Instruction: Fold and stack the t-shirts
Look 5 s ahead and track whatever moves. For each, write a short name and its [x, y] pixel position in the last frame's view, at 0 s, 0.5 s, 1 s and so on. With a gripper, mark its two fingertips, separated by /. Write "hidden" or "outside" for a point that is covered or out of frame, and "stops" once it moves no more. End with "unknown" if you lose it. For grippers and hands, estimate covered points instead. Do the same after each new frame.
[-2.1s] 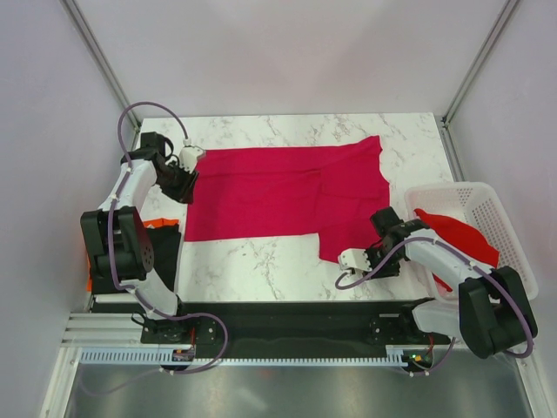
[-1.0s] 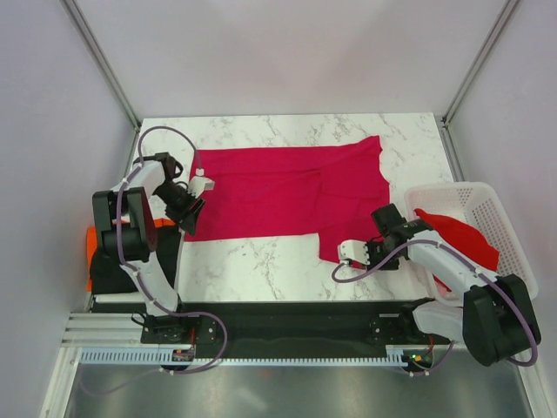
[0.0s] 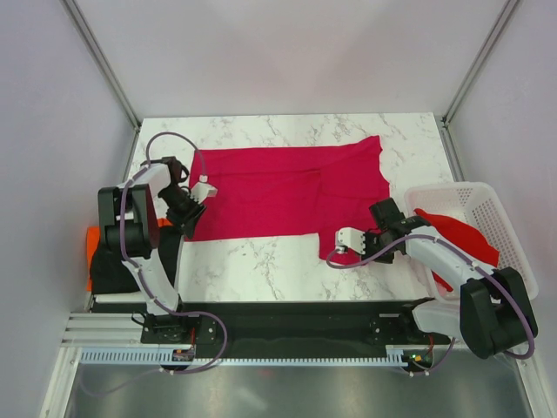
crimson t-shirt: [294, 194] [294, 195] [293, 195] [291, 188] [290, 181] [291, 176] stops
robot's left gripper: [185, 234]/[191, 239] [186, 237]/[189, 239] [191, 245]/[191, 245] [195, 217]/[195, 217] [198, 198]/[198, 198] [194, 186]/[194, 186] [192, 180]/[193, 181] [184, 170]/[188, 172] [205, 198]/[206, 198] [206, 201]/[207, 201] [207, 202]/[207, 203]
robot's right gripper: [372, 258]/[372, 258] [371, 256]/[371, 256] [372, 242]/[372, 242] [381, 193]/[381, 193] [385, 159]/[385, 159] [380, 133]/[380, 133] [375, 131]/[375, 130] [370, 124]/[378, 116] [336, 141]/[342, 134] [334, 148]/[340, 142] [333, 150]/[335, 148]

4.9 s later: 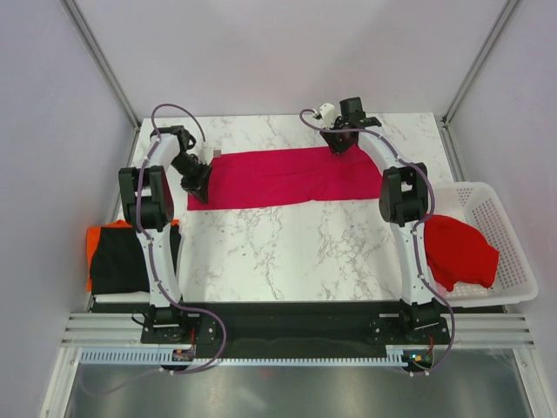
crimson t-shirt: [292, 176] [292, 176] [292, 176] [292, 176] [292, 176] [292, 176] [292, 176] [292, 176] [291, 178] [291, 185] [291, 201]
robot's left gripper: [207, 202]/[207, 203] [207, 203]/[207, 203] [208, 205]/[209, 205] [208, 206]/[208, 206] [207, 206]/[208, 206] [208, 207]/[208, 207] [206, 204]/[208, 204] [193, 202]/[199, 208] [200, 209]/[202, 212] [206, 228]/[206, 228] [235, 258]/[235, 258]
robot's right gripper: [332, 151]/[336, 147] [332, 151]/[334, 149] [328, 152]/[335, 146] [330, 152]/[335, 148] [333, 153]/[333, 153] [327, 129]/[327, 129] [320, 158]/[329, 149] [326, 164]/[336, 154] [328, 169]/[338, 159] [336, 169]/[348, 160] [344, 174]/[354, 166]

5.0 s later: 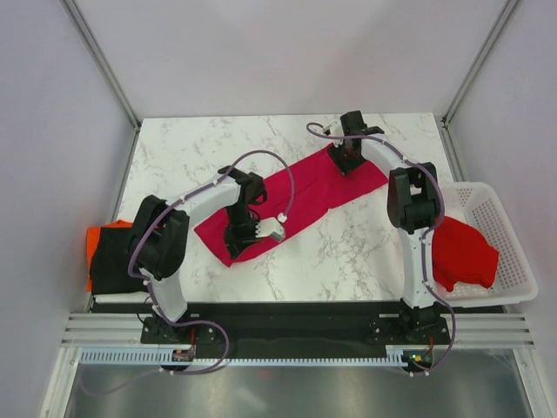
robot's left gripper: [235, 258]/[235, 258] [282, 269]/[282, 271] [296, 241]/[296, 246] [282, 261]/[282, 263] [291, 264]/[292, 266] [314, 259]/[314, 261] [320, 218]/[322, 225] [226, 171]/[240, 169] [233, 248]/[245, 239] [244, 264]/[255, 255] [256, 273]/[266, 268]
robot's right gripper: [344, 174]/[354, 166] [327, 150]/[338, 142] [336, 134]/[350, 125] [342, 152]/[355, 146] [334, 153]/[346, 147] [321, 143]/[334, 135] [322, 127]/[339, 120] [350, 137]/[369, 138] [338, 237]/[352, 243] [333, 266]/[347, 272] [328, 275]/[340, 281]

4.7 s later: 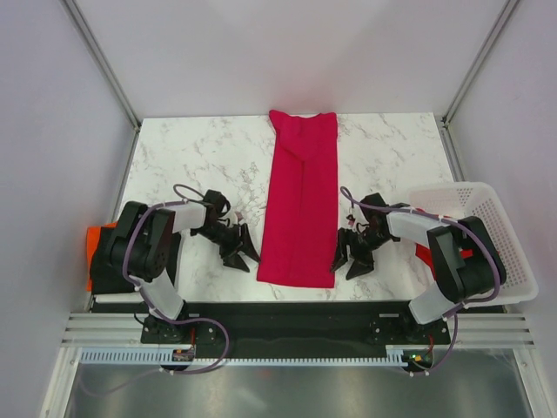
crimson t-shirt: [301, 202] [301, 202] [302, 191] [304, 174] [304, 168] [304, 167] [304, 166] [304, 166] [304, 166] [302, 164] [301, 169]
robot's left gripper: [250, 269]/[260, 261] [260, 272]/[264, 269] [265, 260]/[265, 260] [273, 190]/[273, 190] [278, 176]/[278, 176] [276, 174]/[276, 174] [255, 190]/[267, 185] [259, 215]/[270, 207] [270, 217]/[273, 213] [272, 211]/[272, 211] [269, 202]/[269, 202]
robot's right gripper: [330, 271]/[345, 277] [325, 280]/[334, 283] [331, 266]/[331, 266] [332, 198]/[332, 198] [334, 184]/[334, 184] [333, 178]/[333, 178] [344, 176]/[354, 180] [337, 214]/[345, 220] [333, 216]/[338, 220] [335, 212]/[335, 212] [340, 202]/[340, 202]

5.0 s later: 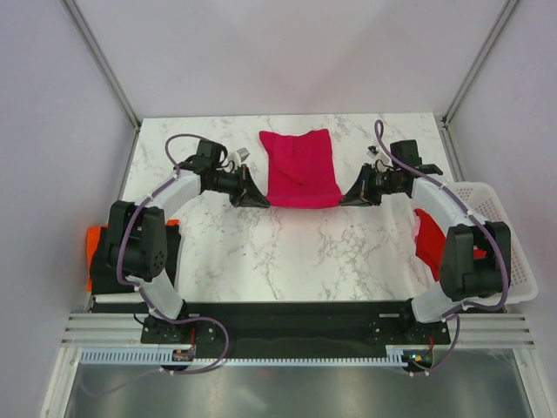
crimson t-shirt: [301, 171] [302, 166] [301, 157] [301, 155] [301, 155] [302, 155] [305, 162] [268, 205] [223, 249] [185, 262] [164, 259]
robot's left gripper: [268, 204]/[268, 204] [274, 178]/[274, 178] [273, 139]/[273, 139] [246, 136]/[262, 134] [249, 157]/[262, 150] [271, 163]/[279, 156] [290, 167]/[290, 167] [249, 200]/[249, 200] [199, 252]/[199, 252] [164, 260]/[164, 260] [145, 258]/[145, 258]
robot's right gripper: [340, 203]/[340, 203] [337, 171]/[337, 171] [329, 128]/[329, 128] [315, 117]/[327, 119] [313, 135]/[323, 137] [312, 151]/[321, 153] [314, 153]/[323, 156] [345, 146]/[355, 146] [345, 158]/[356, 157] [346, 163]/[356, 161] [345, 164]/[354, 162]

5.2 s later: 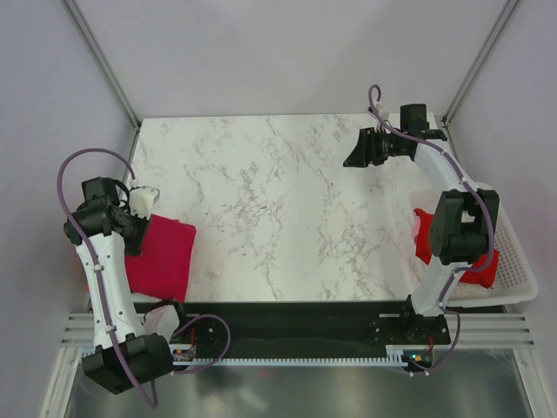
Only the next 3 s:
crimson t-shirt: [158, 258] [145, 257] [139, 256] [136, 257] [132, 260] stops
robot's left gripper: [137, 251]/[137, 251] [114, 252]/[114, 252] [106, 246]/[106, 246] [99, 250]/[99, 250] [95, 257]/[95, 257] [85, 262]/[94, 261] [94, 181]/[130, 182]
robot's right gripper: [345, 164]/[353, 162] [340, 162]/[348, 160] [336, 161]/[344, 159] [333, 162]/[340, 160] [332, 162]/[339, 161] [331, 162]/[339, 160] [335, 152]/[353, 145]

